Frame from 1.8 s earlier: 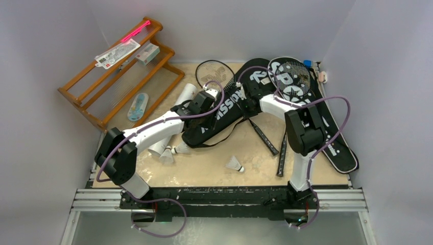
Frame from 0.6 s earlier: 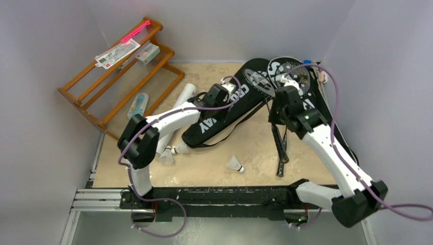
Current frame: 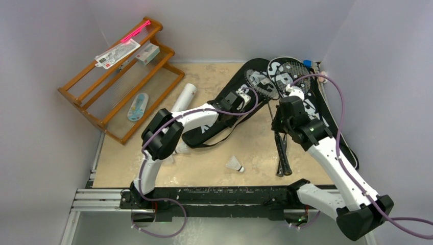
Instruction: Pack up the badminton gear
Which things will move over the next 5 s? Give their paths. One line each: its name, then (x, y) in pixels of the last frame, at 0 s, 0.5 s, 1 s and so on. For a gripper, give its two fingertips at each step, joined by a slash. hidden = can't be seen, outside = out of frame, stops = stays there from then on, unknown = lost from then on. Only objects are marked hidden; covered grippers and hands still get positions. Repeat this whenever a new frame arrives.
black badminton racket: (271, 116) (274, 116) (277, 116) (277, 123) (276, 130) (282, 136) (296, 137) (303, 135) (302, 135) (301, 136) (299, 138)
black Crossway racket bag: (229, 102) (229, 102) (229, 101) (229, 98) stops
white shuttlecock: (181, 148) (181, 150) (181, 151) (181, 155) (182, 159) stops
left gripper: (228, 125)/(234, 122) (228, 125)/(234, 122) (228, 125)/(233, 122) (224, 111)/(229, 109) (220, 97)/(223, 96) (215, 96)/(219, 95) (216, 108)/(220, 107) (219, 115)/(223, 114) (219, 120)/(224, 118) (217, 120)/(222, 118) (216, 112)/(220, 111)
right gripper: (273, 129)/(277, 128) (276, 130)/(280, 129) (279, 131)/(283, 131) (280, 135)/(284, 134) (282, 140)/(286, 137) (287, 143)/(290, 140) (299, 142)/(303, 139) (306, 141)/(310, 138) (305, 141)/(309, 138) (303, 141)/(307, 137) (300, 142)/(304, 139)

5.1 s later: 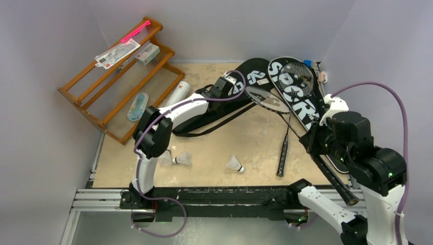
black badminton racket: (298, 138) (294, 144) (298, 141) (300, 140) (301, 141) (301, 142) (302, 143) (302, 143) (302, 143) stops
white shuttlecock tube: (165, 115) (165, 115) (166, 116) (164, 115) (157, 112) stops
left gripper: (216, 110)/(220, 109) (215, 109)/(219, 108) (216, 113)/(220, 112) (218, 119)/(223, 117) (219, 116)/(224, 114) (221, 114)/(226, 112) (220, 114)/(226, 112) (220, 113)/(225, 111) (220, 113)/(226, 111) (222, 115)/(228, 113) (223, 117)/(229, 115)

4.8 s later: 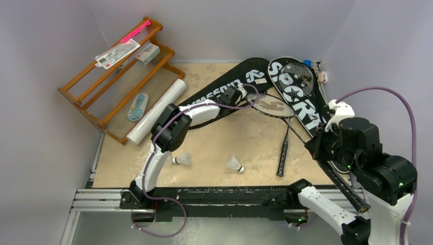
black badminton racket: (305, 144) (305, 144) (307, 143) (303, 142) (290, 140) (293, 138) (298, 139) (298, 139) (292, 142) (282, 139) (272, 135)
left gripper: (223, 117)/(229, 115) (223, 118)/(229, 116) (221, 114)/(226, 112) (219, 106)/(222, 104) (218, 106)/(221, 105) (217, 110)/(221, 109) (218, 114)/(222, 112) (218, 112)/(222, 111) (218, 111)/(222, 109) (218, 108)/(222, 107) (218, 106)/(221, 104)
right gripper: (305, 147)/(309, 143) (305, 147)/(309, 143) (307, 146)/(312, 143) (304, 145)/(308, 142) (291, 143)/(295, 140) (293, 141)/(297, 138) (298, 143)/(302, 139) (298, 143)/(302, 139) (293, 144)/(297, 141) (283, 143)/(287, 139) (275, 139)/(278, 136)

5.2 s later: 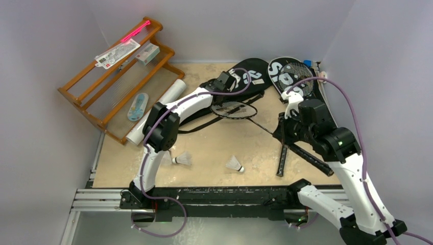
black badminton racket: (269, 133) (267, 131) (252, 137) (249, 138) (249, 138) (249, 137) (248, 136) (246, 135) (241, 126) (232, 118) (225, 117)
black Crossway racket bag: (225, 91) (225, 91) (225, 91) (224, 91) (224, 91) (225, 94) (226, 98) (228, 103) (228, 108) (225, 112) (218, 114)
left gripper: (218, 105)/(221, 104) (218, 104)/(221, 102) (218, 103)/(221, 102) (208, 112)/(213, 111) (202, 118)/(207, 117) (203, 119)/(208, 117) (209, 119)/(213, 117) (214, 119)/(217, 118) (217, 123)/(220, 121) (217, 127)/(220, 126) (216, 134)/(219, 132)
right gripper: (273, 137)/(276, 133) (269, 135)/(273, 132) (253, 142)/(257, 140) (249, 142)/(253, 140) (249, 141)/(253, 139) (249, 140)/(252, 138) (247, 138)/(250, 136) (245, 136)/(248, 134) (240, 129)/(244, 128) (232, 121)/(236, 122) (226, 121)/(230, 124)

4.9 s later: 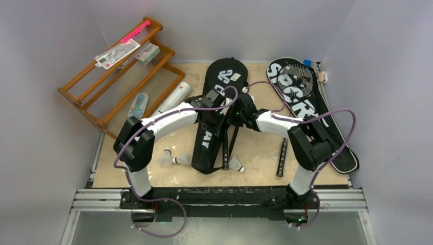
black badminton racket: (225, 116) (223, 118) (223, 118) (223, 118) (223, 118) (223, 118) (222, 119) (220, 119) (216, 119) hidden hidden
white shuttlecock: (235, 164) (240, 164) (240, 164) (240, 164) (240, 165) (241, 166) (244, 167) (246, 167) (246, 167) (247, 167) (255, 167)
left gripper: (216, 133)/(219, 132) (214, 135)/(218, 133) (212, 136)/(217, 135) (215, 149)/(220, 147) (215, 151)/(220, 149) (215, 153)/(219, 151) (215, 150)/(219, 148) (213, 148)/(217, 147) (212, 147)/(217, 146) (216, 147)/(222, 146) (214, 151)/(219, 149)
right gripper: (226, 121)/(230, 124) (226, 121)/(230, 121) (231, 126)/(236, 111) (231, 140)/(234, 124) (227, 153)/(229, 135) (224, 158)/(226, 140) (222, 159)/(225, 142) (221, 159)/(225, 141) (221, 159)/(225, 139) (223, 161)/(228, 140) (224, 154)/(235, 136)

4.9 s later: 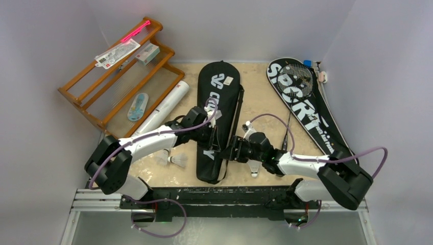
black badminton racket: (289, 118) (289, 118) (289, 118) (288, 117) (285, 101) (271, 107) (260, 117) (261, 125) (266, 133) stops
black Crossway racket bag: (217, 119) (216, 120) (214, 120) (210, 119) (210, 119) (209, 119) stops
white shuttlecock: (162, 156) (162, 156) (162, 156) (160, 156) (159, 156) hidden hidden (159, 176) (156, 177) stops
white shuttlecock: (178, 160) (178, 160) (178, 160) (175, 160) (174, 160) (170, 164) (166, 165) (164, 159) (165, 159) (169, 160) (169, 160)
right gripper: (221, 156)/(231, 138) (248, 141)/(258, 121) (267, 138)/(280, 135) (277, 145)/(285, 148) (275, 136)/(281, 137) (269, 141)/(274, 141) (265, 150)/(269, 149) (267, 156)/(272, 156) (272, 164)/(277, 163) stops

